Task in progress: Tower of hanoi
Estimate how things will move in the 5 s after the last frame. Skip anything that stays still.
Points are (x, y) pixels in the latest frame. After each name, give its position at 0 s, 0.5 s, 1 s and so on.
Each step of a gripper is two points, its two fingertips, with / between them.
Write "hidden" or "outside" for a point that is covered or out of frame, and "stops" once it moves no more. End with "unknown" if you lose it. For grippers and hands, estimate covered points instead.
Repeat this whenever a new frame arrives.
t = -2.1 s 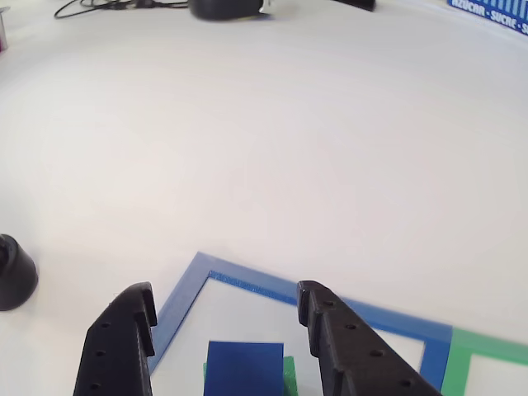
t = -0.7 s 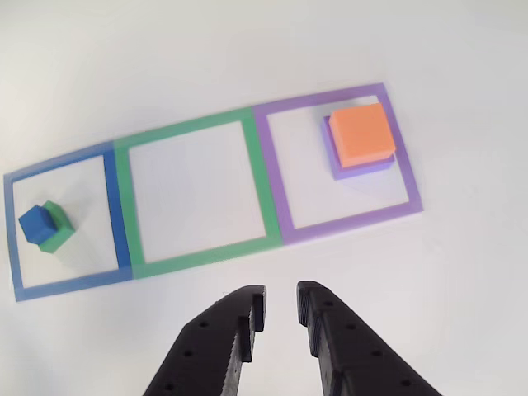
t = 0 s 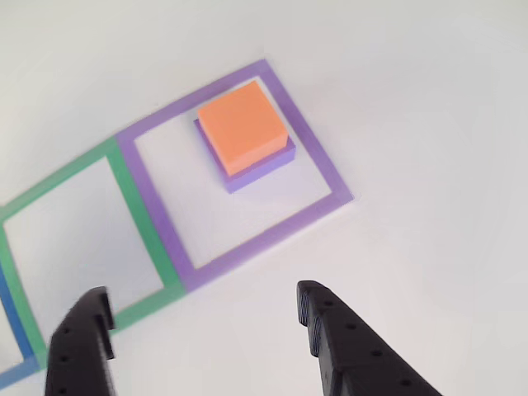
orange block: (242, 130) (199, 217) (172, 268) (175, 283) (185, 292) (194, 301) (202, 314) (209, 328) (216, 342) (221, 332) (226, 328)
black robot gripper: (101, 289)/(306, 283) (17, 309)/(306, 283) (0, 313)/(306, 283) (0, 313)/(306, 283) (0, 313)/(306, 283) (0, 313)/(306, 283) (6, 311)/(306, 283) (14, 308)/(306, 283) (22, 306)/(306, 283) (64, 295)/(306, 283) (113, 287)/(307, 283)

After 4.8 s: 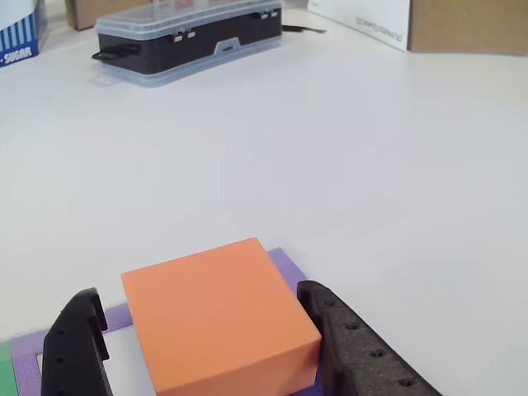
small blue cube: hidden hidden hidden hidden (31, 318) (50, 249) (42, 219) (4, 248) hidden hidden hidden
green cube: hidden hidden hidden hidden (45, 318) (65, 253) (60, 226) (18, 258) (2, 282) hidden hidden
black robot gripper: (90, 290)/(306, 283) (138, 285)/(307, 283) (141, 285)/(309, 283) (141, 285)/(309, 283) (141, 285)/(309, 283) (141, 285)/(309, 283) (141, 285)/(309, 283) (141, 285)/(309, 283) (141, 285)/(309, 283) (141, 285)/(309, 283) (122, 287)/(308, 283)

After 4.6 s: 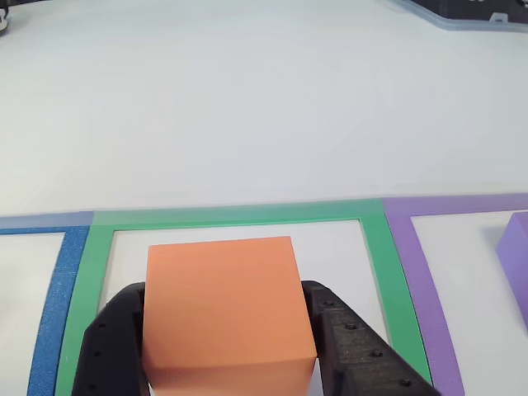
orange block: (228, 327) (227, 336) (225, 346) (220, 341) (200, 280) (179, 219) (190, 188) (249, 204) (309, 219) (372, 262) (441, 345)
small blue cube: hidden hidden hidden hidden hidden hidden (25, 226) (69, 214) (114, 202) (148, 219) (168, 278)
green cube: hidden hidden hidden hidden hidden hidden (42, 230) (84, 221) (127, 212) (161, 234) (182, 300)
black robot gripper: (141, 285)/(309, 283) (118, 288)/(308, 283) (94, 291)/(307, 283) (88, 292)/(306, 283) (154, 290)/(306, 283) (220, 288)/(305, 283) (238, 287)/(305, 283) (187, 287)/(306, 283) (135, 288)/(306, 283) (92, 290)/(306, 283) (64, 295)/(306, 283)

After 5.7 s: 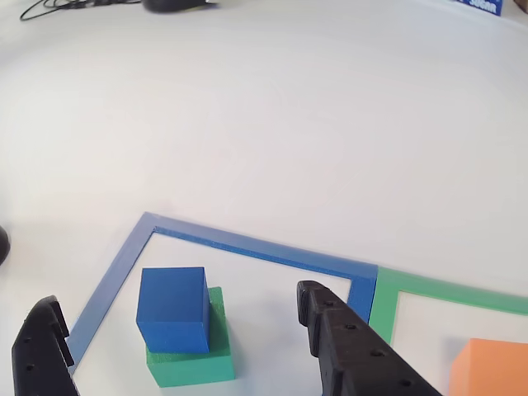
orange block: (500, 388) (526, 394) (526, 394) hidden hidden hidden hidden hidden hidden (235, 224) (104, 275)
small blue cube: (173, 310) (188, 320) (207, 321) (222, 318) (237, 315) (252, 312) (256, 331) (257, 338) stops
green cube: (190, 338) (205, 350) (223, 352) (236, 351) (249, 349) (261, 348) (264, 369) (222, 346) (159, 298) (95, 250) hidden
black robot gripper: (50, 298)/(306, 283) (50, 298)/(306, 283) (53, 297)/(306, 283) (91, 293)/(307, 283) (134, 288)/(307, 283) (177, 284)/(308, 283) (201, 284)/(308, 283) (208, 284)/(308, 283) stops

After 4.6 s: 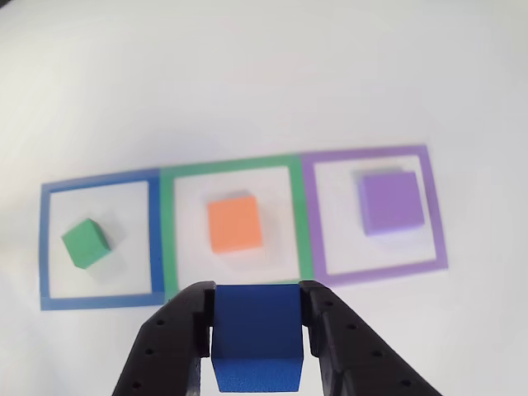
orange block: (235, 224) (83, 283) (18, 394) hidden hidden hidden hidden hidden hidden (275, 221) (339, 219)
small blue cube: (257, 338) (257, 338) (257, 338) (257, 338) (257, 338) (258, 337) (260, 355) (292, 346) (371, 250) (441, 201) (496, 227)
green cube: (87, 243) hidden hidden hidden hidden hidden hidden hidden hidden (122, 226) (181, 198)
black robot gripper: (208, 284)/(308, 283) (208, 284)/(308, 283) (208, 284)/(308, 283) (208, 284)/(308, 283) (208, 284)/(308, 283) (182, 284)/(307, 283) (148, 284)/(306, 283) (175, 284)/(306, 283) (227, 286)/(305, 283) (259, 287)/(305, 283) (214, 286)/(306, 283)

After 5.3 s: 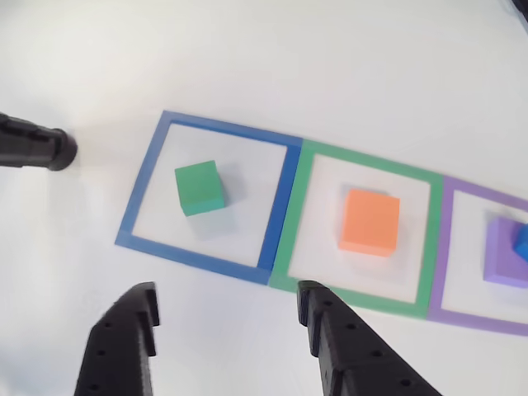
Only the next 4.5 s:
orange block: (369, 223) (427, 281) (485, 340) (512, 372) (526, 391) hidden hidden hidden (518, 394) (391, 249)
small blue cube: (526, 243) hidden hidden hidden hidden hidden hidden hidden hidden (526, 226)
green cube: (200, 188) (197, 236) (193, 284) (188, 311) (193, 324) (211, 316) (228, 308) (240, 308) stops
black robot gripper: (148, 284)/(306, 283) (98, 291)/(306, 283) (48, 299)/(306, 283) (37, 301)/(306, 283) (44, 300)/(306, 283) (81, 293)/(306, 283) (118, 287)/(306, 283) (162, 283)/(310, 283) (172, 283)/(311, 283) (172, 283)/(311, 283)

